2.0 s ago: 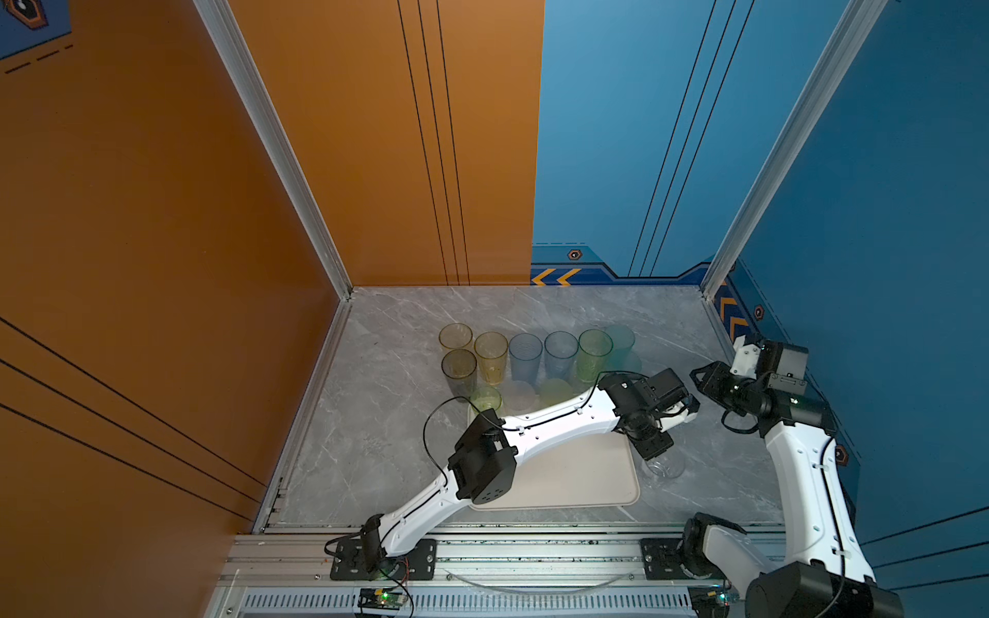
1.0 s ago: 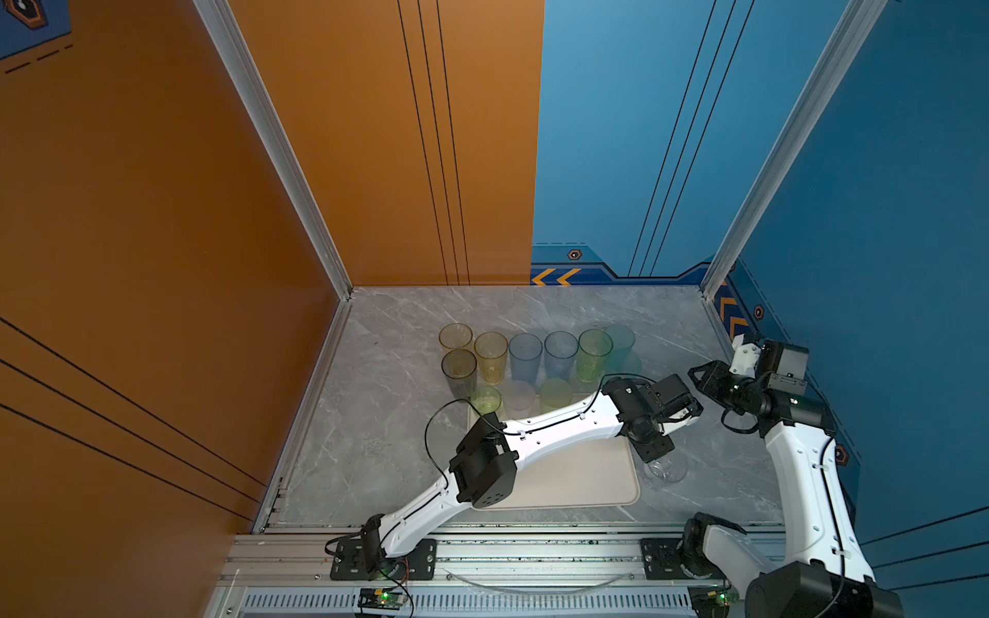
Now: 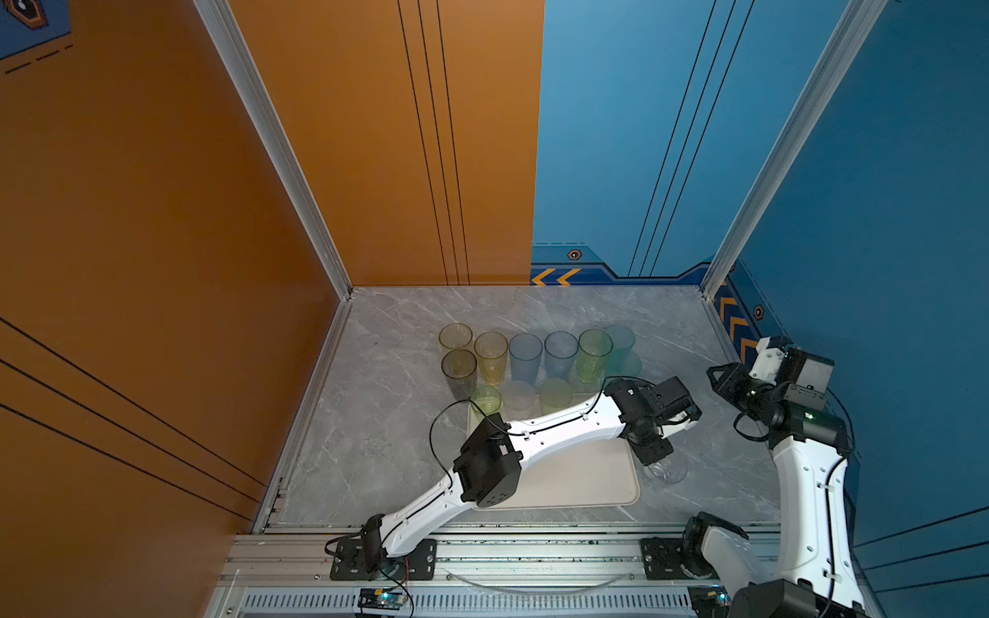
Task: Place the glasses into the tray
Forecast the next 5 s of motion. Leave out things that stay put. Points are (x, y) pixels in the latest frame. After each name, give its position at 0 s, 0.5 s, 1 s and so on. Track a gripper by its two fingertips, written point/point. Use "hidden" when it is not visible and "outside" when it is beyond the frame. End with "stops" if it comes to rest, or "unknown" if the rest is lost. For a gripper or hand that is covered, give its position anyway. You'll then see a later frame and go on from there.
clear short glass: (665, 467) (665, 468) (663, 468) (660, 466) (659, 456) (644, 435) (613, 410) (601, 405) stops
robot's left gripper: (652, 448)/(655, 453) (655, 448)/(657, 451) (655, 448)/(656, 450) (653, 444)/(654, 445) (652, 435)/(653, 436) (636, 415)/(637, 417) (602, 391)/(602, 392) (593, 385)/(594, 386) (588, 386)/(589, 387) stops

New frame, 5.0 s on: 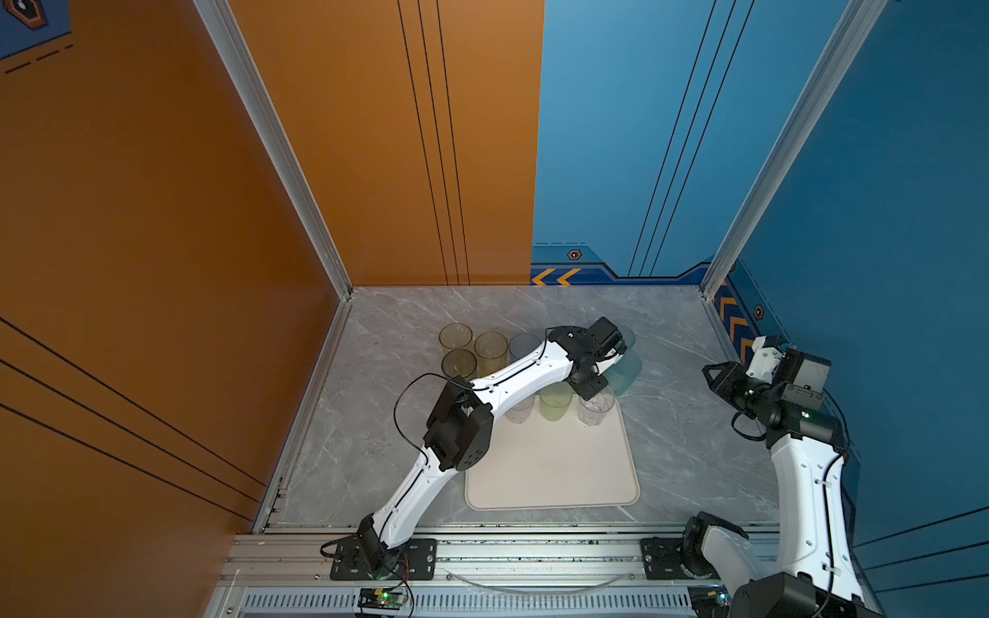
robot's left gripper: (585, 383)/(589, 387) (584, 381)/(589, 386) (587, 379)/(592, 385) (592, 374)/(596, 379) (556, 355)/(563, 360) (466, 341)/(473, 343) (450, 347)/(459, 349) stops
robot's right gripper: (706, 369)/(717, 377) (706, 369)/(717, 377) (704, 369)/(714, 377) (699, 369)/(710, 377) (679, 373)/(691, 380) (663, 361)/(672, 365) (647, 343)/(654, 345) (638, 338)/(643, 340) (632, 338)/(638, 340) stops

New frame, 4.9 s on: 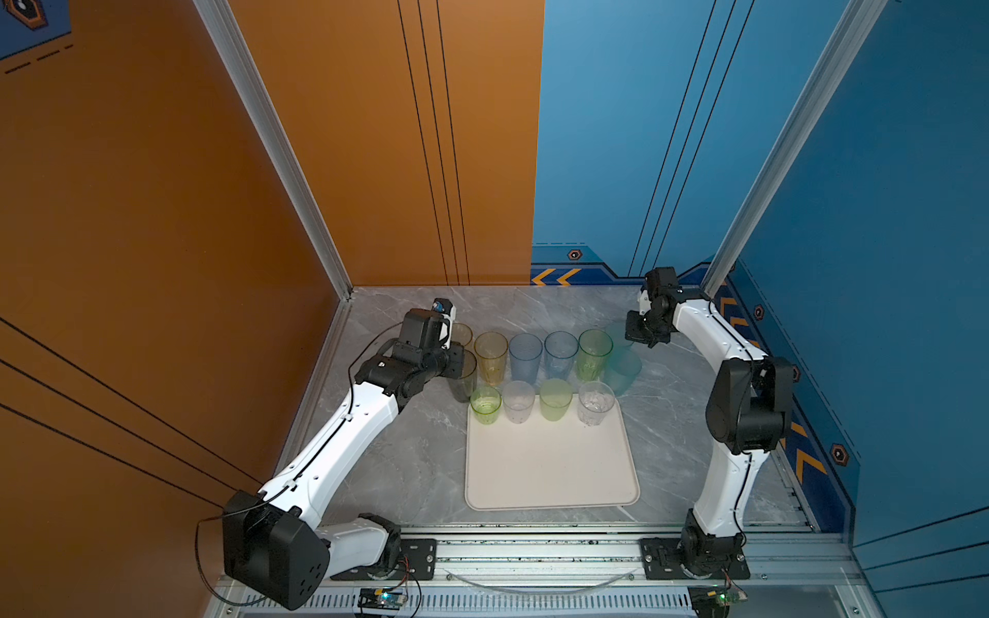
teal glass: (617, 346) (620, 343) (642, 318) (605, 358) (543, 403) (496, 429) (484, 434) stops
robot's right gripper: (632, 337)/(634, 337) (639, 336)/(640, 336) (679, 304)/(680, 304) (648, 336)/(649, 336) (549, 394)/(550, 394) (502, 413)/(502, 412) (492, 414)/(492, 413) stops

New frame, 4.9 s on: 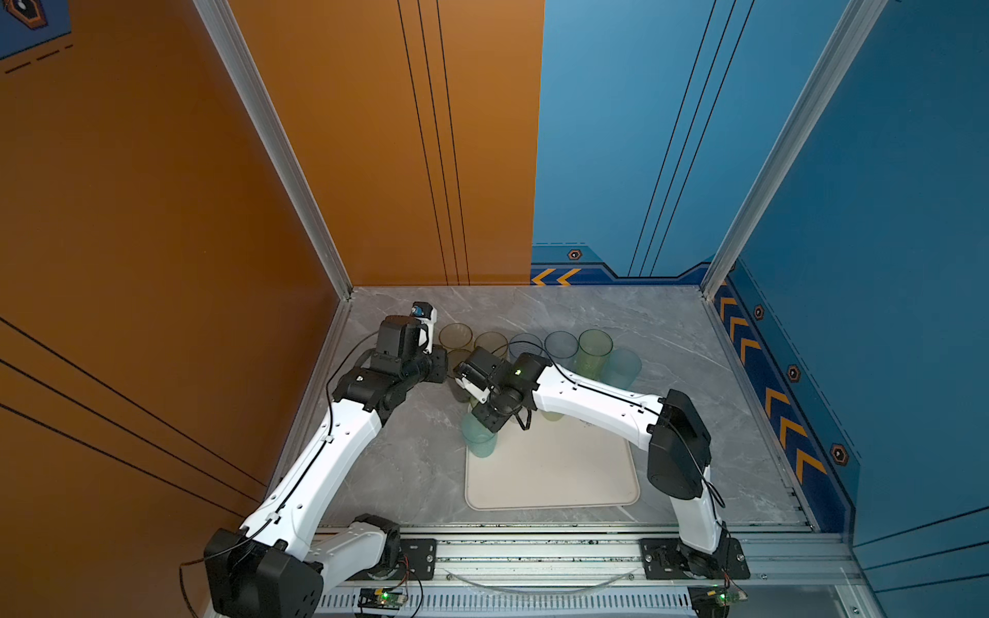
robot's right gripper: (487, 416)/(492, 411) (485, 415)/(492, 407) (494, 392)/(503, 385) (558, 367)/(567, 363) (646, 356)/(653, 357) (654, 366)/(659, 367) (646, 365)/(650, 366) (641, 366)/(646, 367) (638, 365)/(642, 366) (639, 365)/(640, 365) (659, 357)/(660, 357)

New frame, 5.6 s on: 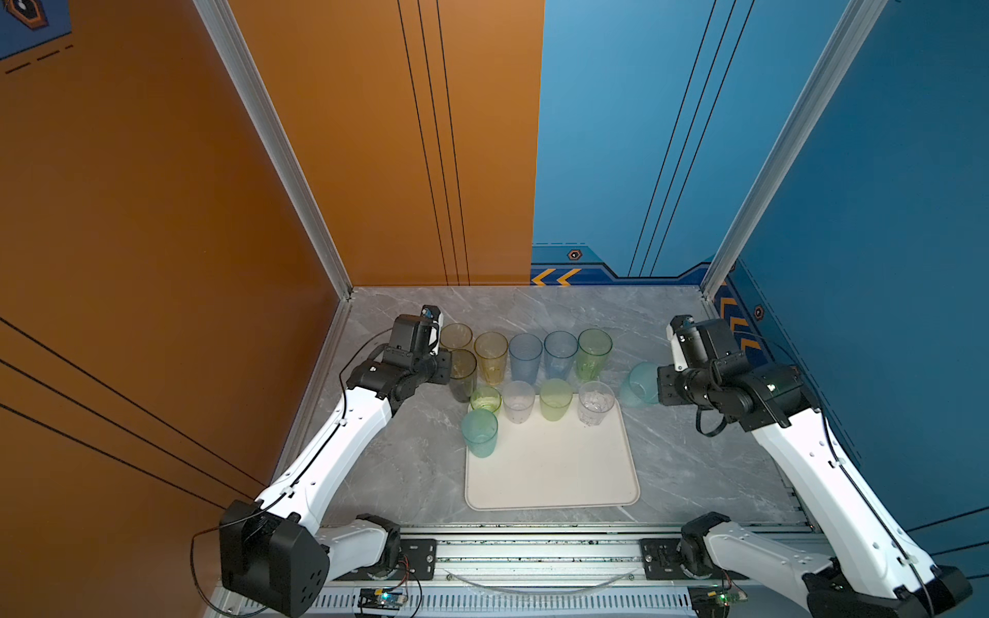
teal glass: (641, 385) (634, 439) (625, 432) stops
robot's left gripper: (437, 357)/(446, 358) (435, 357)/(444, 358) (435, 356)/(444, 358) (434, 357)/(443, 358) (434, 357)/(443, 358) (434, 357)/(443, 358) (430, 359)/(440, 360) (424, 355)/(433, 356) (423, 350)/(431, 350) (430, 340)/(439, 340) (436, 335)/(443, 335)
robot's right gripper: (667, 380)/(668, 380) (655, 431)/(656, 431) (646, 427)/(647, 427) (639, 426)/(640, 426) (636, 426)/(641, 426) (634, 425)/(646, 425) (644, 395)/(661, 396) (645, 386)/(662, 387) (638, 379)/(655, 380) (634, 375)/(650, 375) (630, 374)/(646, 375)

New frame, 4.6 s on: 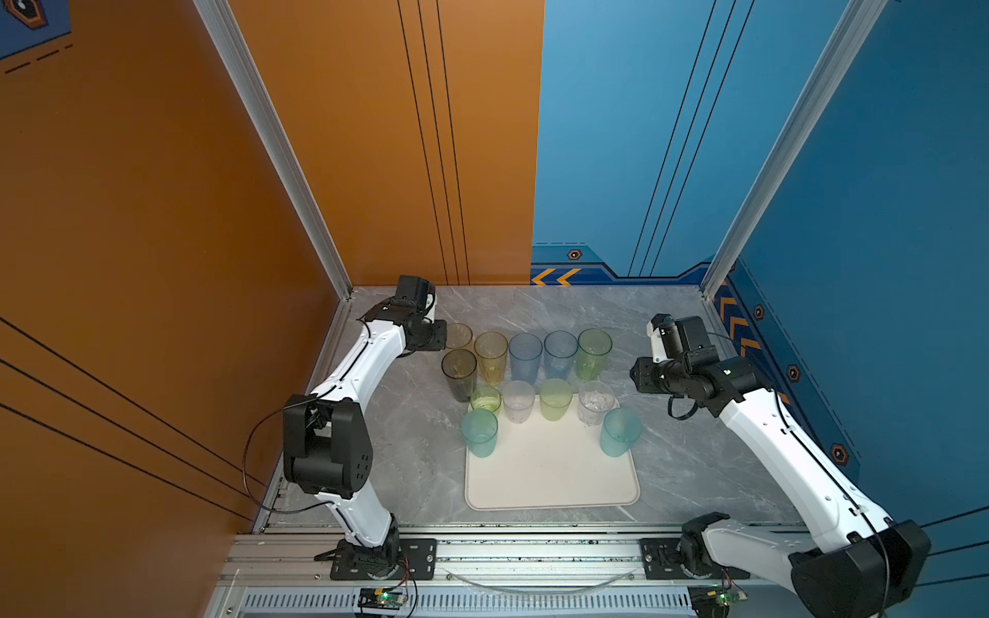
tall amber glass: (457, 345) (457, 345) (458, 344) (460, 343) (454, 337) (452, 318) (491, 350) (520, 407) (523, 420) (524, 431) (521, 431)
robot's left gripper: (432, 340)/(440, 340) (436, 334)/(444, 334) (443, 334)/(448, 334) (445, 331)/(446, 331) (438, 328)/(439, 328) (422, 298)/(423, 298) (470, 336)/(471, 336) (515, 392)/(515, 392) (517, 407)/(517, 407) stops
robot's right gripper: (633, 373)/(649, 374) (629, 373)/(646, 374) (628, 372)/(644, 373) (627, 372)/(643, 373) (627, 372)/(643, 373) (629, 370)/(645, 371) (629, 369)/(645, 370) (621, 371)/(637, 371) (619, 372)/(635, 372) stops

